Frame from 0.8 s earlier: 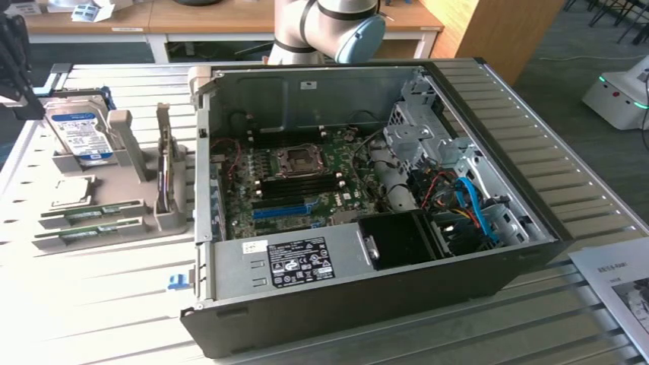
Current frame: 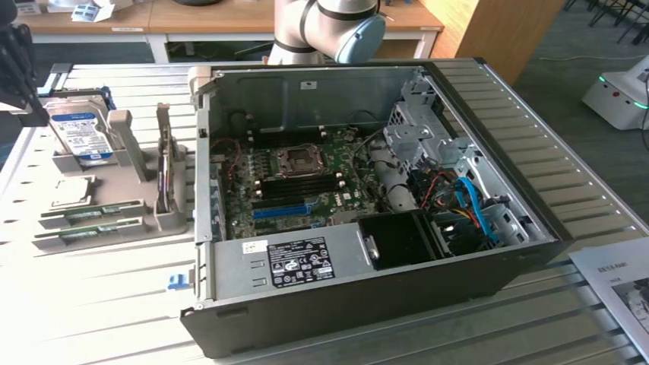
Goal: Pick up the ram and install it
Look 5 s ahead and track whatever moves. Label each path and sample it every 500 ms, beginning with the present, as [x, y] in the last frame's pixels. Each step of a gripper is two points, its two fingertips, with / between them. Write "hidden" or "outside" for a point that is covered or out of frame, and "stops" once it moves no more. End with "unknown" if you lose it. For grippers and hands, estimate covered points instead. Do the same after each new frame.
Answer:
black robot gripper: [37, 125]/[41, 116] [39, 128]/[43, 119] [41, 131]/[45, 122] [42, 132]/[46, 123] [43, 133]/[47, 124] [43, 133]/[47, 124] [43, 133]/[47, 124] [45, 134]/[49, 125] [47, 136]/[51, 127] [50, 139]/[54, 130] [52, 141]/[56, 132]

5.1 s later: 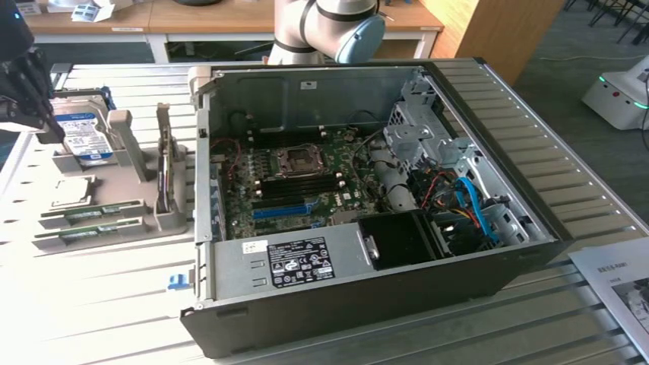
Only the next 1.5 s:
black robot gripper: [53, 142]/[57, 133] [56, 146]/[59, 137] [59, 150]/[62, 141] [62, 154]/[65, 145]

